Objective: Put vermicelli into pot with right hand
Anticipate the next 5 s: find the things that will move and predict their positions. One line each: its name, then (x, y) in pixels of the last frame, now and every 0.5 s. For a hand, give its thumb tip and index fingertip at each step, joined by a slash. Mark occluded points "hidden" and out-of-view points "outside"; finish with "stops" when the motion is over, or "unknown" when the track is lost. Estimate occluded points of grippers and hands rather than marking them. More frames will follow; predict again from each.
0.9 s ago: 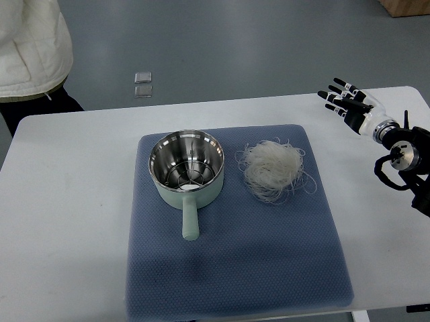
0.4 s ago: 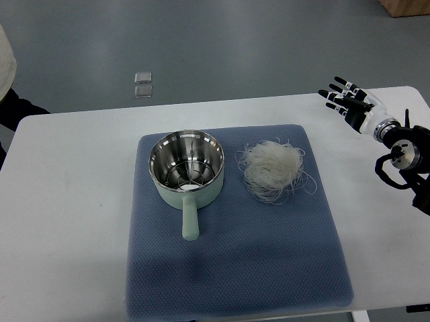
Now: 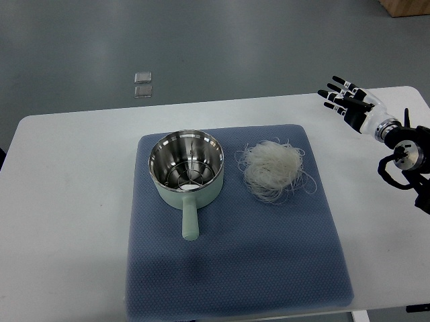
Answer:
white vermicelli bundle: (273, 168) (273, 168) (273, 168) (273, 168) (273, 168) (273, 168) (273, 168) (272, 169) (274, 168) (268, 143) (222, 103)
right robot hand: (318, 92)/(333, 77) (318, 92)/(332, 77) (317, 93)/(331, 77) (321, 91)/(336, 75) (315, 110)/(319, 90) (306, 134)/(297, 109) (297, 159)/(274, 128) (286, 173)/(256, 142) (283, 172)/(259, 144) (274, 141)/(261, 114) (228, 100)/(215, 68)

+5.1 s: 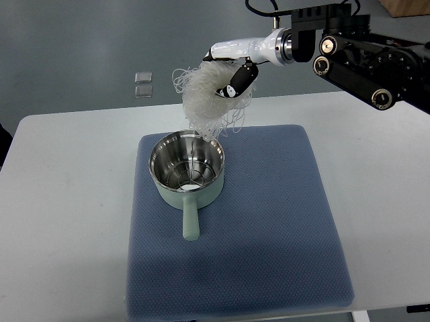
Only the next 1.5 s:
white vermicelli bundle: (212, 95) (177, 146) (183, 156) (189, 167)
right robot hand: (217, 93)/(204, 60) (186, 143)/(163, 109) (242, 114)/(239, 85) (299, 85)/(315, 62)

